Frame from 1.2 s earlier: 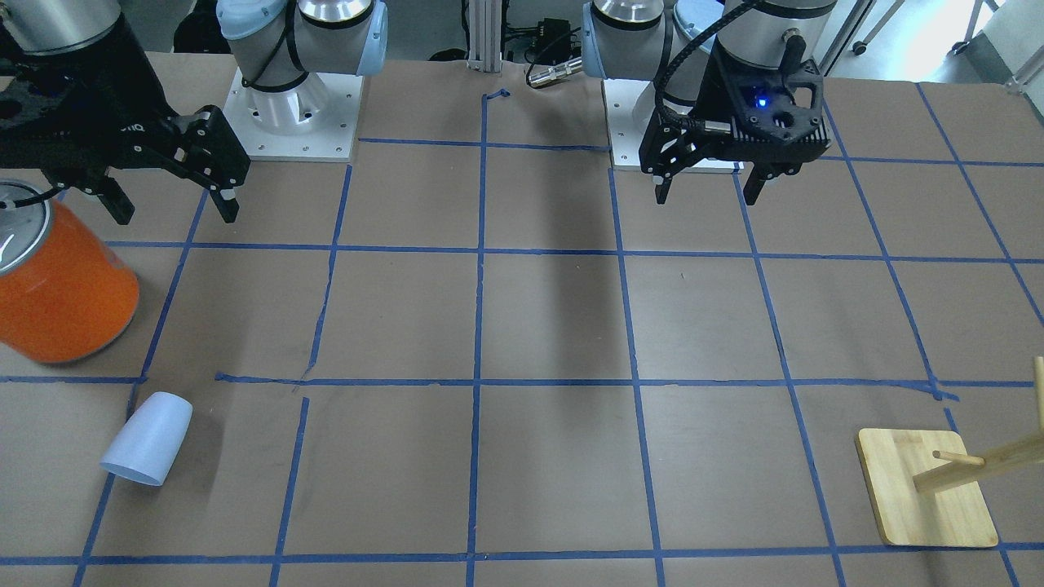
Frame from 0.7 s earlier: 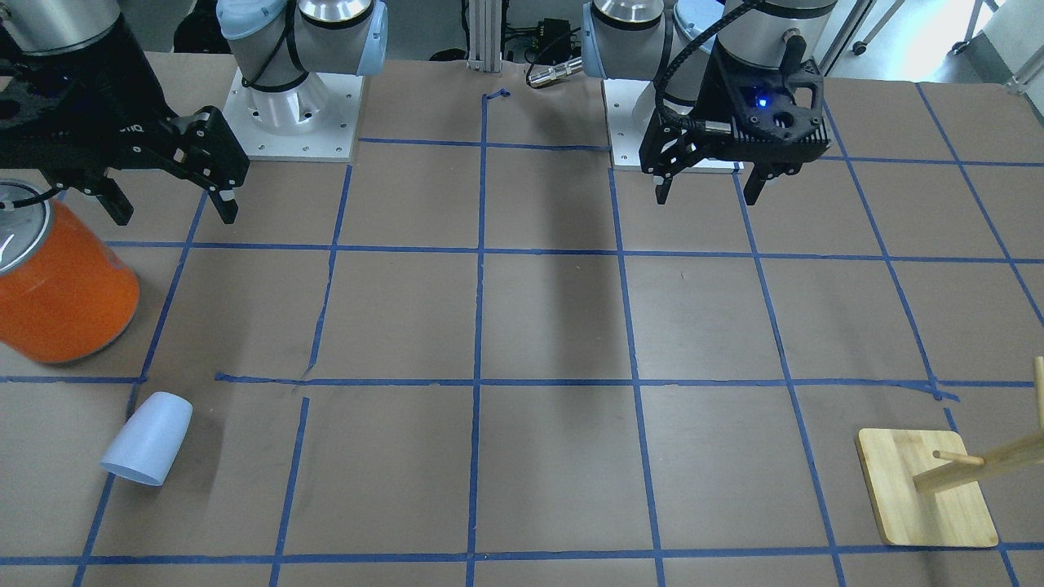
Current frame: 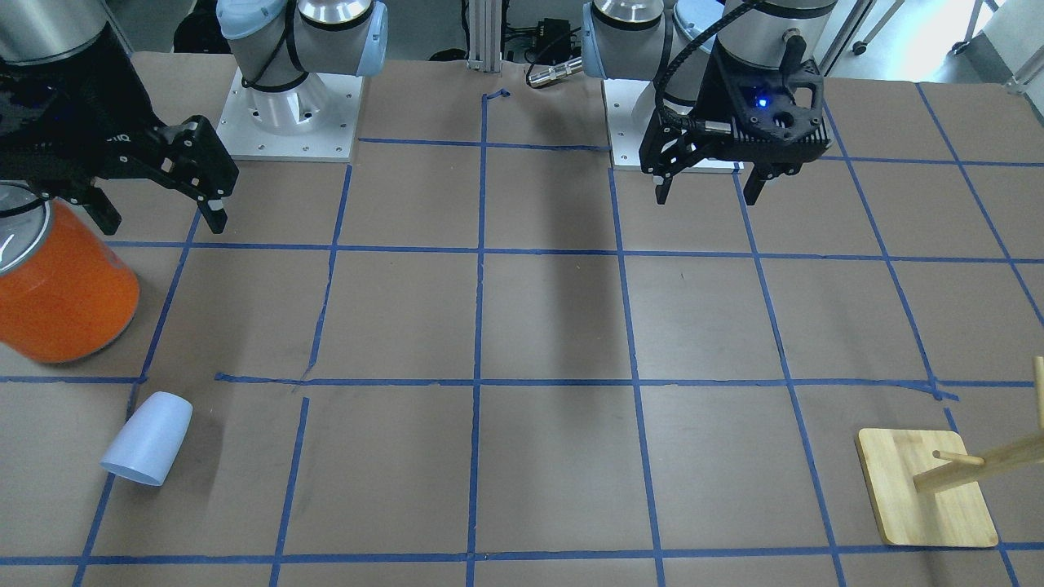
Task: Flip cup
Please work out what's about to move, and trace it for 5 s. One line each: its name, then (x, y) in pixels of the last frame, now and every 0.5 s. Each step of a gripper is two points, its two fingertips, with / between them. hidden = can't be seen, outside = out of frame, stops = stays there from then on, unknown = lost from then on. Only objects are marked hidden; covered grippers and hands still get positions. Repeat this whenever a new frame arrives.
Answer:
light blue cup: (148, 439) (148, 439) (148, 439) (148, 439) (148, 439) (169, 440) (249, 446) (327, 450) (391, 429) (454, 407) (517, 386)
robot's right gripper: (200, 247)/(103, 246) (140, 322)/(59, 312) (171, 403)/(104, 392) (179, 426)/(118, 413) (177, 440)/(118, 427) (178, 447)/(124, 435) (190, 450)/(135, 446) (353, 420)/(295, 442) (494, 382)/(451, 417) (530, 374)/(517, 417) (521, 367)/(524, 409)

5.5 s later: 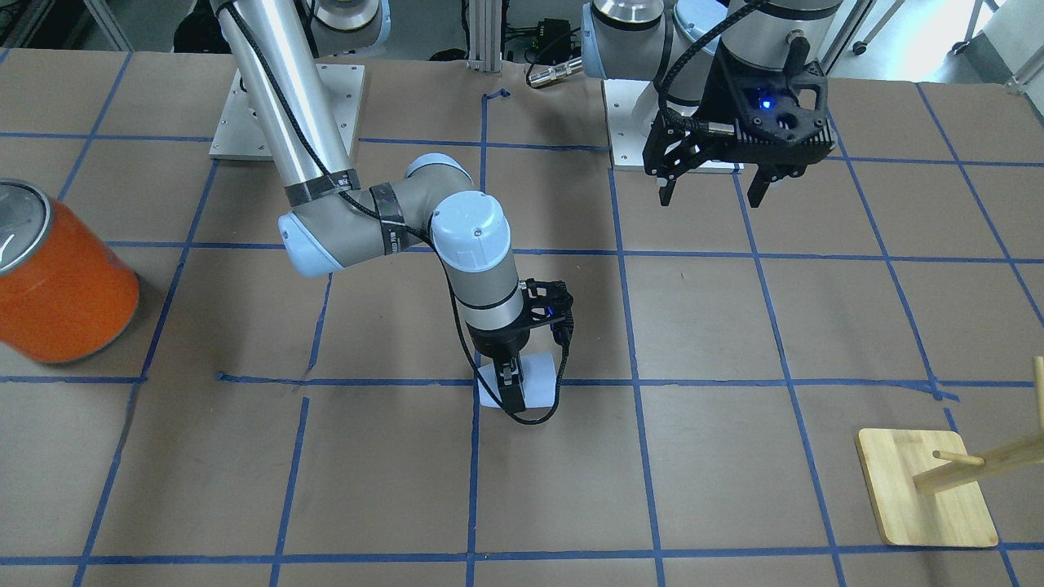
robot's left gripper: (748, 204)/(667, 203) (748, 204)/(667, 203) (749, 207)/(668, 206) (749, 212)/(667, 211) (743, 215)/(663, 215) (742, 219)/(662, 218) (741, 219)/(661, 219) (720, 235)/(647, 230) (660, 303)/(604, 291) (612, 359)/(569, 346) (577, 363)/(543, 348)
robot's right gripper: (513, 359)/(518, 404) (483, 329)/(479, 382) (324, 282)/(270, 335) (255, 242)/(169, 282) (252, 192)/(157, 198) (278, 193)/(192, 177) (273, 190)/(185, 173) (260, 179)/(167, 161) (267, 184)/(171, 172) (273, 183)/(174, 181) (298, 180)/(203, 184)

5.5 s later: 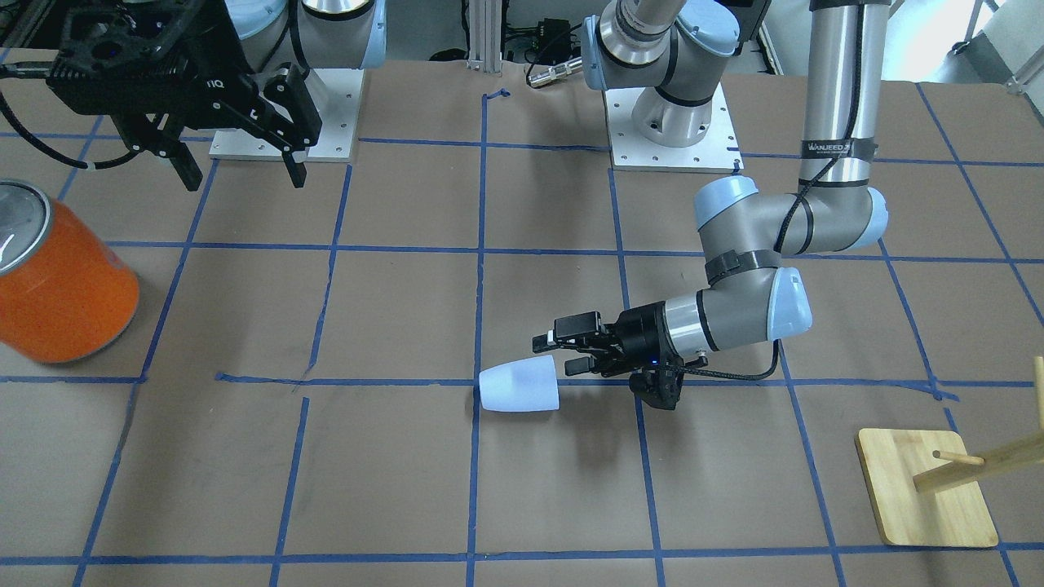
light blue cup: (520, 385) (520, 385) (520, 385) (520, 385) (516, 385) (535, 390) (610, 410) (684, 429) (730, 445) (749, 456) (759, 464)
robot's left gripper: (563, 368)/(533, 347) (555, 378)/(528, 355) (551, 384)/(525, 361) (546, 384)/(521, 362) (530, 381)/(518, 370) (520, 374)/(519, 373) (533, 377)/(532, 376) (637, 408)/(635, 408) (733, 434)/(730, 434) (745, 446)/(742, 445) (739, 448)/(736, 447)
robot's right gripper: (297, 181)/(202, 185) (291, 180)/(197, 180) (261, 188)/(169, 181) (252, 191)/(164, 179) stops

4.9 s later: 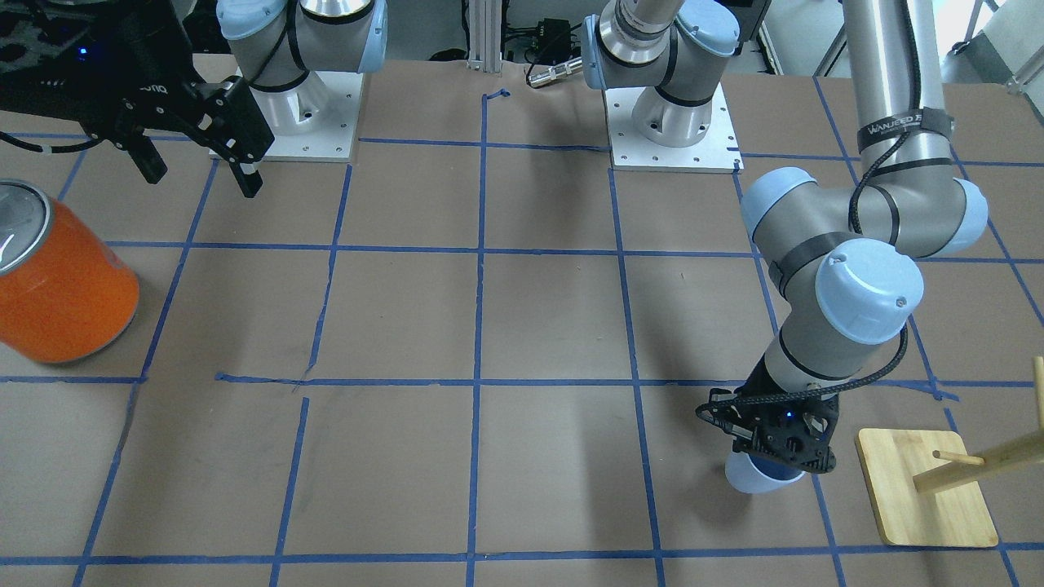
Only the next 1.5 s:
robot's left gripper: (741, 448)/(738, 447) (744, 448)/(725, 443) (778, 436)/(707, 418) (777, 324)/(694, 309)

